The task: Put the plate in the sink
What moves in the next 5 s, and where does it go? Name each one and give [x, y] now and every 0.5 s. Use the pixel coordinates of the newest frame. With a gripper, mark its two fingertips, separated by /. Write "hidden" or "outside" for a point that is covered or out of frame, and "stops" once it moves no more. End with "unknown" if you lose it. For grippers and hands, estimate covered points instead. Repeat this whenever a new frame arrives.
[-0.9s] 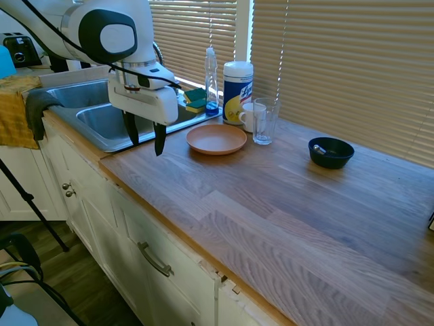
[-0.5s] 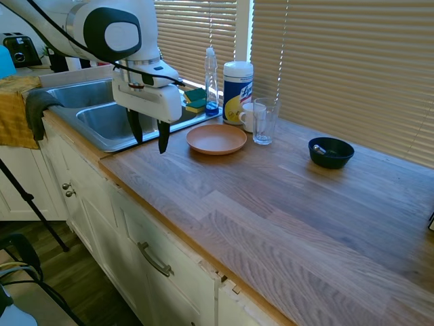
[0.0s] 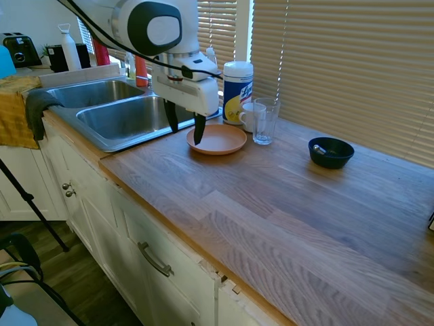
orange plate: [216, 139] [216, 139] [216, 139] [216, 139] [216, 139] [216, 139] [213, 139] [204, 138] [180, 122] [156, 109] [137, 106]
gripper: [200, 141]/[179, 131] [240, 142]/[219, 129] [246, 150]/[226, 136] [244, 153]/[224, 139] [243, 152]/[226, 140] [241, 152]/[231, 145] [236, 149]/[235, 148] [227, 146]/[227, 146] [207, 130]/[207, 130] [179, 116]/[179, 116] [159, 108]/[159, 108]

